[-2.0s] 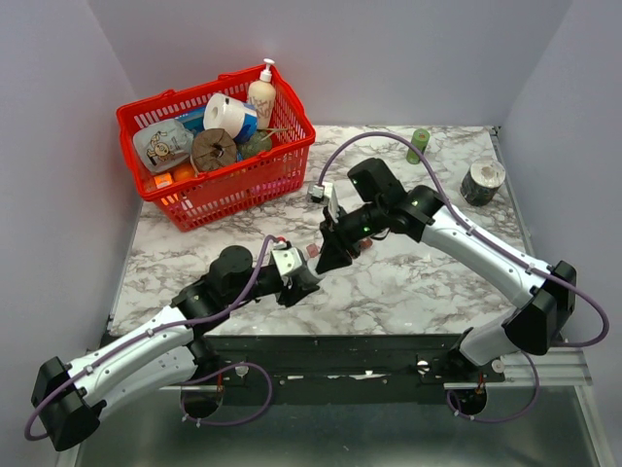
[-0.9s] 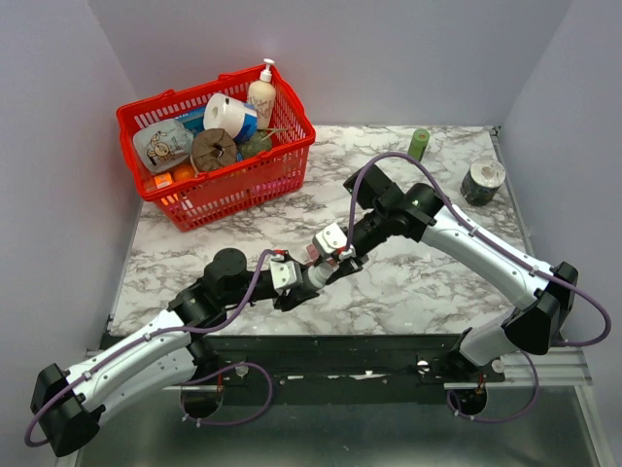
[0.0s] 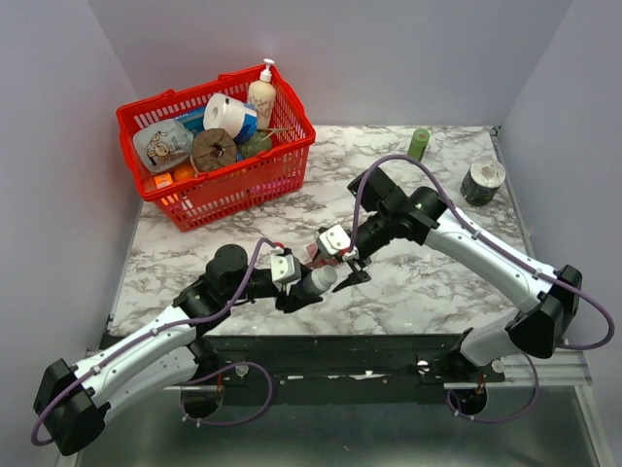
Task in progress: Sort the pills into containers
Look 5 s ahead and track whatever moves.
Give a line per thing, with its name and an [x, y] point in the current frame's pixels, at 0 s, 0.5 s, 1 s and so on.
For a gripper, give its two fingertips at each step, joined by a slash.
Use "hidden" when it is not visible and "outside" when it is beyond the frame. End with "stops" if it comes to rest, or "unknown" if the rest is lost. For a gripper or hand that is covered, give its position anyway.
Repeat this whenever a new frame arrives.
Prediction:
white pill bottle: [313, 284] [308, 275] [305, 270] [306, 273] [309, 281] [310, 284] [311, 287] [310, 290] [297, 279] [275, 215] [247, 161]
white bottle cap: [325, 277] [321, 265] [318, 259] [319, 262] [322, 273] [323, 277] [324, 279] [332, 261] hidden hidden [389, 261]
robot's left gripper: [321, 279]/[324, 297] [316, 269]/[321, 286] [315, 263]/[321, 279] [314, 268]/[320, 285] [316, 277]/[318, 295] [318, 277]/[320, 295] [317, 282]/[319, 300] [314, 288]/[316, 306] [301, 273]/[306, 290] [296, 220]/[307, 236] [258, 148]/[269, 164]
robot's right gripper: [332, 291]/[313, 261] [330, 272]/[325, 238] [317, 270]/[321, 249] [320, 273]/[319, 260] [326, 283]/[316, 269] [327, 282]/[317, 268] [328, 288]/[318, 274] [332, 272]/[324, 257] [383, 264]/[390, 251] [383, 267]/[397, 247] [386, 252]/[402, 232]

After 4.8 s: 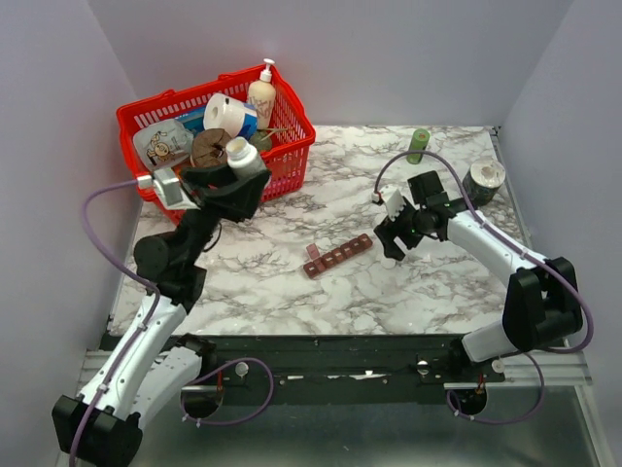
white pill bottle: [248, 162] [247, 160] [255, 176] [259, 187] [259, 189] [253, 171] [228, 155] [253, 174] [267, 217] [282, 243] [298, 259]
robot's left gripper: [256, 156]/[267, 167] [258, 151]/[266, 167] [263, 175]/[270, 194] [270, 180]/[277, 198] [270, 183]/[277, 201] [267, 170]/[272, 186] [229, 142]/[226, 150] [275, 147]/[287, 165] [289, 202]/[297, 218] [293, 219]/[299, 239] [301, 254]/[305, 270]

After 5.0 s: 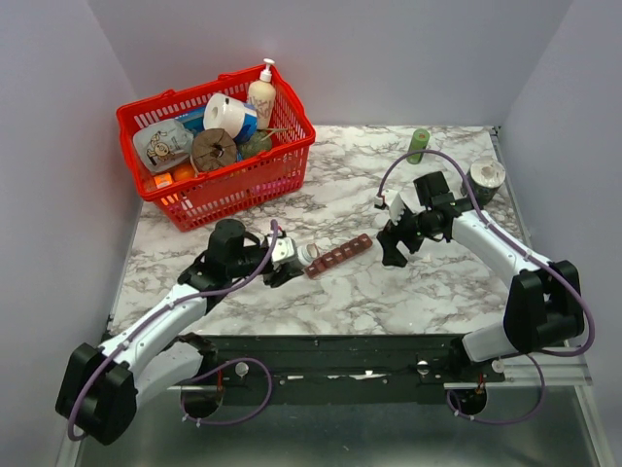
robot's left gripper: [301, 254]/[305, 270] [300, 263]/[304, 278] stops

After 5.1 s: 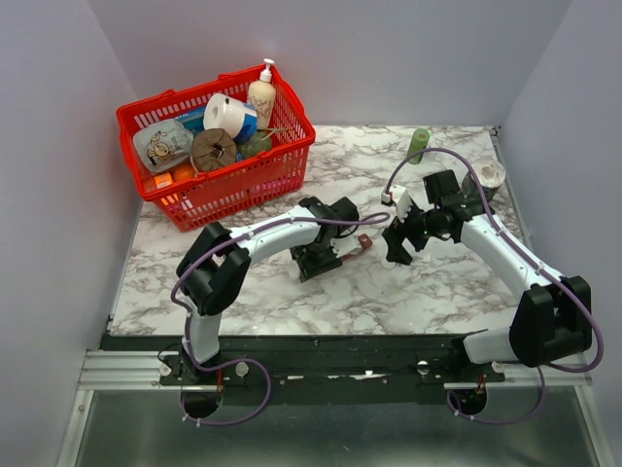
white pill bottle: [310, 262] [310, 261] [310, 261] [310, 261] [311, 261] [308, 262] [309, 262] [306, 256] [293, 248] [287, 242] [286, 240]
robot's left gripper: [298, 267]/[304, 281] [299, 265]/[305, 279] [297, 267]/[304, 280] [299, 267]/[306, 280] [300, 266]/[307, 279] [298, 268]/[305, 281] [297, 268]/[305, 281] [296, 258]/[305, 271] [292, 244]/[304, 258] [276, 233]/[286, 253] [302, 225]/[305, 244]

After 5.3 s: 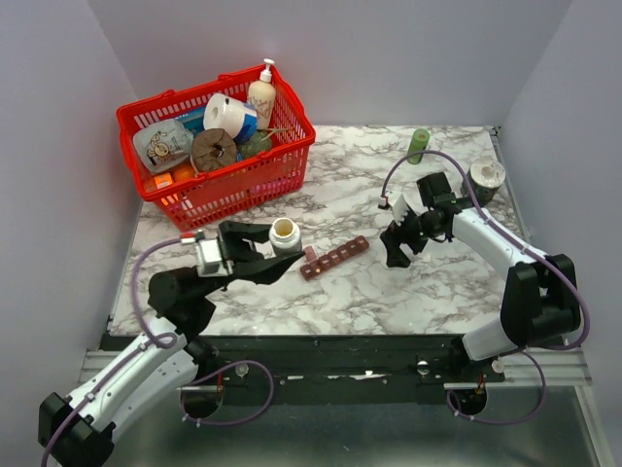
white pill bottle: [286, 238] [302, 253] [303, 264] [307, 263] [310, 263] [311, 263] [311, 264] [311, 265] [311, 267] [301, 270] [294, 265]
robot's left gripper: [296, 226]/[304, 247] [307, 256]/[313, 271] [299, 270]/[304, 283] [295, 271]/[301, 284] [297, 269]/[303, 282] [294, 266]/[300, 280] [294, 266]/[299, 280] [295, 265]/[300, 280] [294, 266]/[300, 280] [292, 267]/[301, 280] [295, 252]/[306, 267]
robot's right gripper: [388, 263]/[402, 242] [389, 264]/[403, 242] [389, 265]/[403, 243] [389, 265]/[403, 244] [389, 265]/[403, 243] [390, 265]/[404, 243] [390, 265]/[404, 243] [390, 265]/[404, 243] [390, 265]/[404, 243] [389, 264]/[402, 240] [388, 266]/[390, 235]

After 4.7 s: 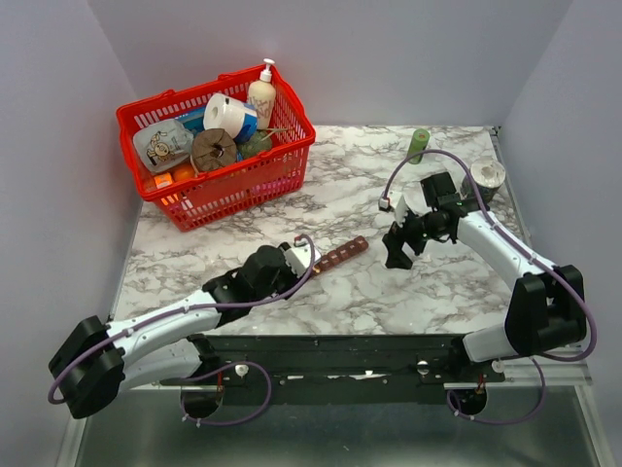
white pill bottle: [295, 271] [293, 262] [298, 270] [304, 275] [312, 277] [319, 279] [321, 281] [322, 282] [322, 288] [323, 291] [321, 284]
white bottle cap: hidden [389, 262] hidden hidden hidden [339, 268] [333, 272] [333, 272] [334, 279] [334, 283] [331, 275]
robot's left gripper: [293, 264]/[303, 277] [297, 252]/[307, 269] [306, 265]/[313, 283] [308, 267]/[314, 285] [320, 276]/[325, 295] [327, 274]/[331, 292] [329, 277]/[333, 294] [328, 278]/[332, 295] [329, 287]/[332, 304] [330, 290]/[332, 308] [327, 277]/[331, 294]
robot's right gripper: [387, 264]/[398, 240] [391, 271]/[388, 241] [391, 278]/[386, 251] [388, 269]/[386, 258] [371, 249]/[370, 237] [342, 276]/[336, 263] [336, 278]/[330, 265] [336, 276]/[330, 263] [337, 285]/[330, 273] [339, 290]/[331, 278] [332, 279]/[326, 266]

